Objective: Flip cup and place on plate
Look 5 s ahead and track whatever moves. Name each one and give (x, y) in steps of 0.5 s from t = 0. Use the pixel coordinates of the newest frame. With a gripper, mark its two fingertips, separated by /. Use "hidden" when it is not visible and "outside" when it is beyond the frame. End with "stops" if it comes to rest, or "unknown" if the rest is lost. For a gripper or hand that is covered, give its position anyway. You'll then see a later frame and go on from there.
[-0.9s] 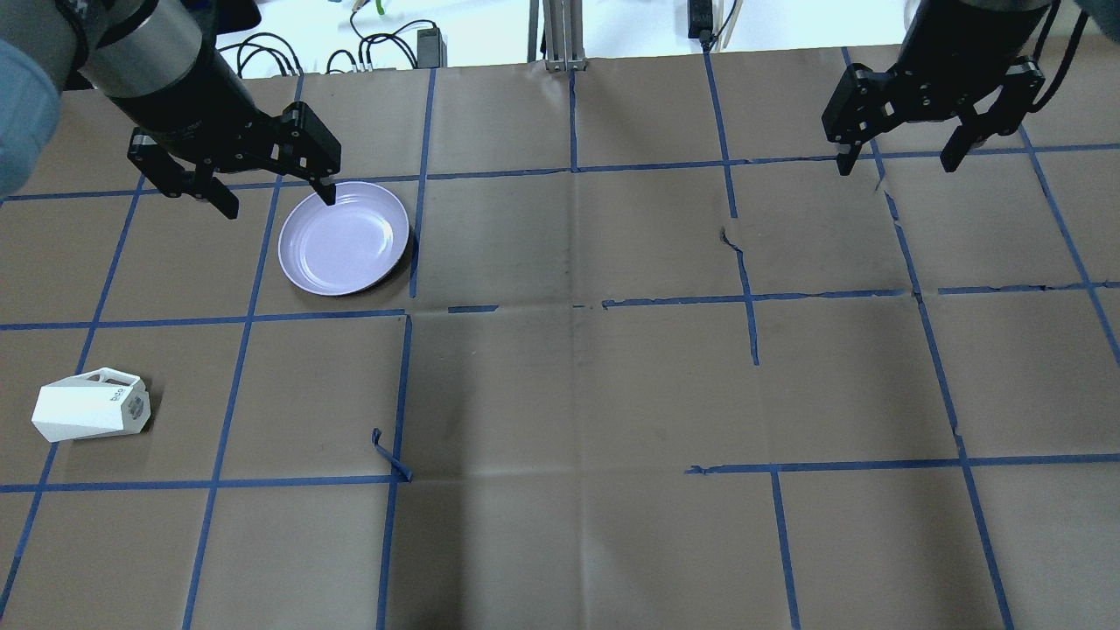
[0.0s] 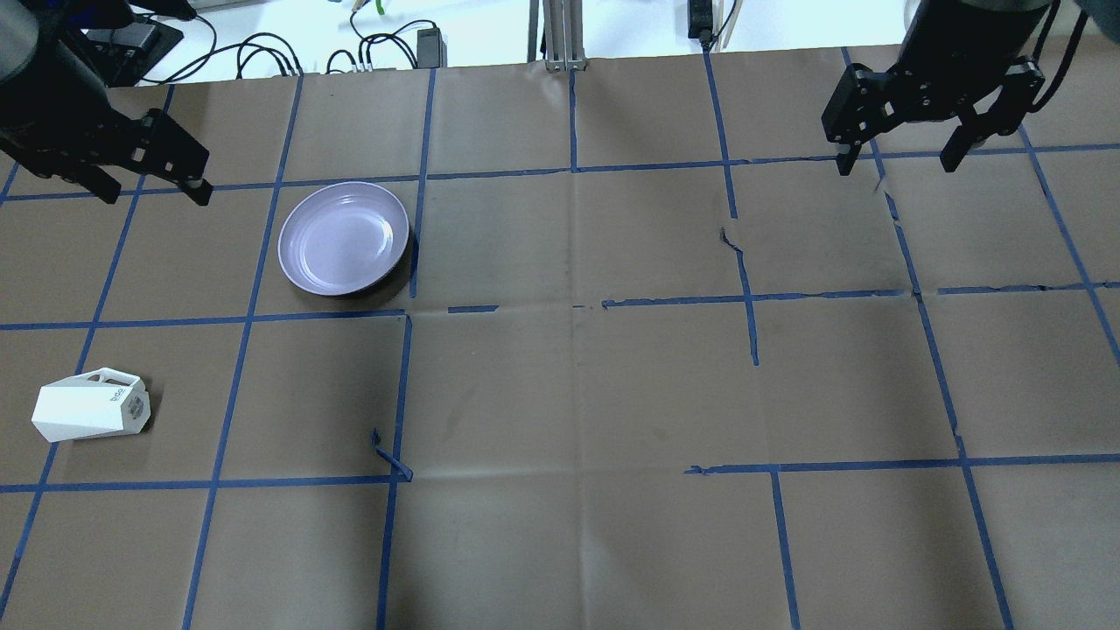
white faceted cup: (93, 406) (93, 406) (93, 406) (95, 407) (97, 407) (96, 401) (92, 388) (88, 375) (121, 330) (223, 227) (291, 221)
robot's left gripper: (122, 195)/(208, 196) outside/(62, 236) outside/(6, 310) (3, 356)/(30, 346) (51, 379)/(64, 365) (64, 401)/(71, 383) (77, 400)/(80, 389) (72, 367)/(73, 366) (103, 289)/(105, 288) (228, 208)/(231, 207) (319, 206)/(322, 207)

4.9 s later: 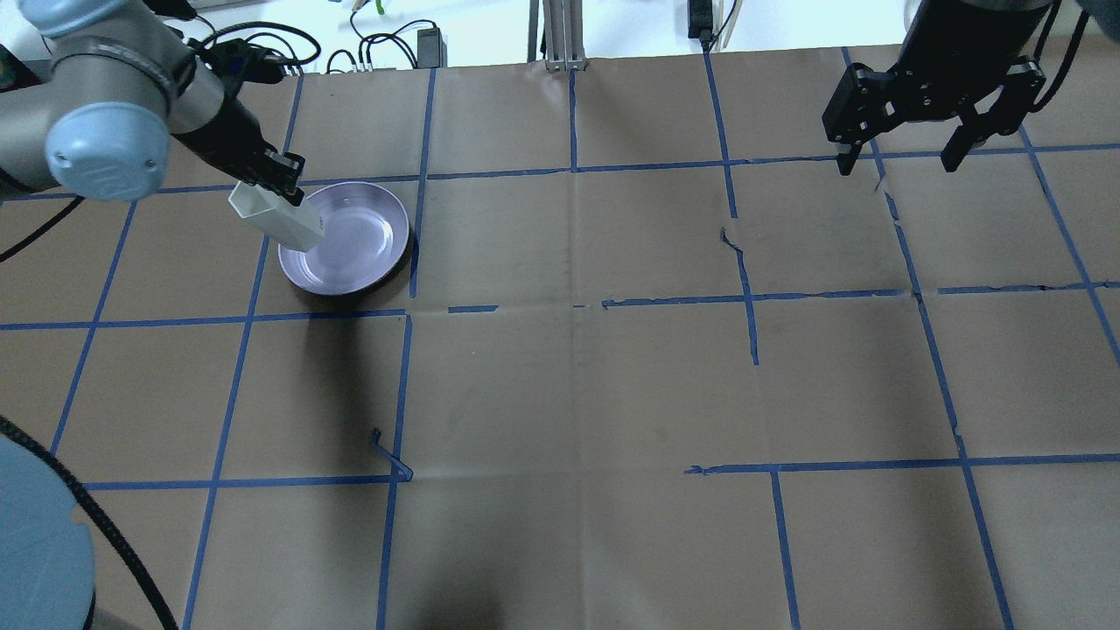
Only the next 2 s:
white faceted cup: (277, 215) (333, 235) stops
robot's left gripper: (303, 201)/(306, 201) (346, 219)/(349, 220) (330, 211)/(359, 220) (287, 183)/(360, 193) (259, 186)/(345, 195)

